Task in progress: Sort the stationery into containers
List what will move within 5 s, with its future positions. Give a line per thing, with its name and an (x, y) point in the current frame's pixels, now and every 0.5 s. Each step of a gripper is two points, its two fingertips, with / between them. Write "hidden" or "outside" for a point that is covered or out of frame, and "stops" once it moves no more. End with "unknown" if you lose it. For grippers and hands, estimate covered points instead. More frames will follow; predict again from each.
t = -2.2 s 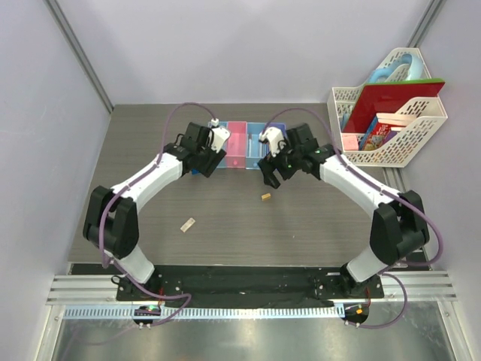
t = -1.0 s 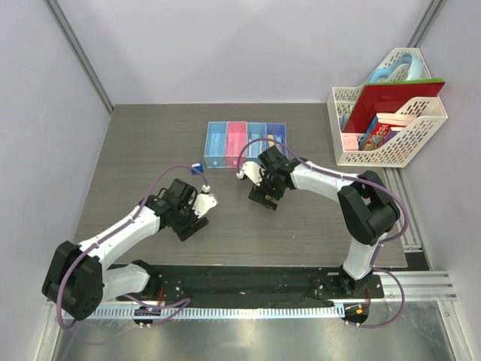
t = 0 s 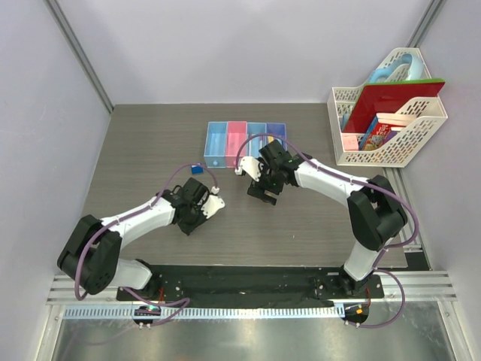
small yellow eraser: (266, 197) (266, 197) hidden (262, 187) hidden hidden hidden hidden hidden (225, 149) (225, 149)
robot's left gripper: (190, 228)/(191, 229) (198, 175)/(199, 176) (209, 143)/(210, 143) (215, 138)/(217, 139) (207, 136)/(219, 145) (171, 139)/(192, 151) (175, 177)/(193, 191) (183, 170)/(199, 184) (200, 161)/(211, 175) (212, 144)/(218, 161) (176, 158)/(185, 172)
robot's right gripper: (264, 201)/(270, 180) (265, 206)/(268, 189) (265, 197)/(265, 196) (266, 192)/(267, 191) (258, 159)/(259, 157) (242, 142)/(243, 141) (221, 129)/(222, 128) (214, 145)/(222, 134) (231, 145)/(241, 129) (248, 135)/(261, 119) (283, 107)/(303, 91)

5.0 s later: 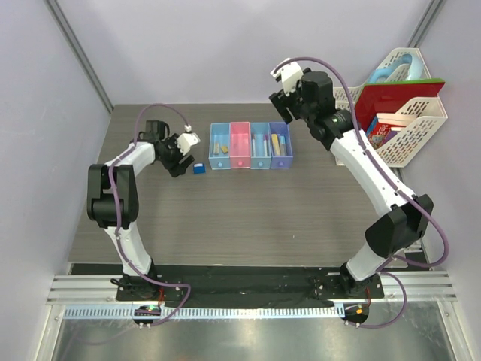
blue pencil sharpener: (199, 168) (199, 168) (199, 168) (200, 167) (202, 152) (223, 127) hidden hidden hidden hidden (242, 145)
robot's left gripper: (176, 158)/(185, 172) (183, 160)/(191, 173) (195, 161)/(201, 174) (197, 168)/(198, 170) (198, 159)/(200, 161) (233, 122)/(235, 124) (244, 138)/(246, 140) (240, 139)/(243, 141) (240, 145)/(243, 147) (238, 140)/(246, 146) (232, 115)/(242, 122)
robot's right gripper: (283, 107)/(304, 91) (289, 123)/(309, 108) (288, 128)/(307, 113) (289, 129)/(308, 115) (295, 131)/(315, 118) (309, 139)/(333, 127) (316, 148)/(341, 138) (314, 147)/(338, 138) (314, 145)/(338, 135) (313, 146)/(338, 136) (304, 154)/(327, 146)

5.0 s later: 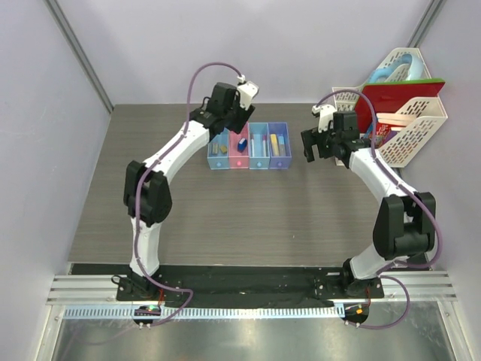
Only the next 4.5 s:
beige rectangular eraser: (215, 149) hidden hidden hidden hidden hidden hidden hidden (216, 165) (216, 165)
small yellow eraser: (224, 150) (224, 150) (224, 152) (226, 159) (226, 167) stops
blue pencil sharpener: (242, 145) (242, 145) (242, 147) (244, 154) (244, 162) stops
four-compartment colored organizer: (250, 146) (250, 146) (250, 148) (251, 155) (252, 163) (251, 166) stops
robot's left gripper: (234, 117)/(244, 124) (210, 139)/(220, 146) (209, 142)/(218, 149) (210, 150)/(219, 157) (209, 163)/(218, 171) (210, 163)/(219, 170) (210, 159)/(220, 166) (206, 152)/(222, 163) (149, 144)/(178, 154) (145, 162)/(173, 170)
robot's right gripper: (305, 153)/(328, 145) (291, 146)/(313, 138) (281, 154)/(301, 147) (279, 157)/(299, 149) (276, 172)/(296, 162) (276, 176)/(295, 165) (278, 177)/(298, 164) (281, 160)/(302, 146) (307, 161)/(332, 146) (304, 182)/(329, 168)

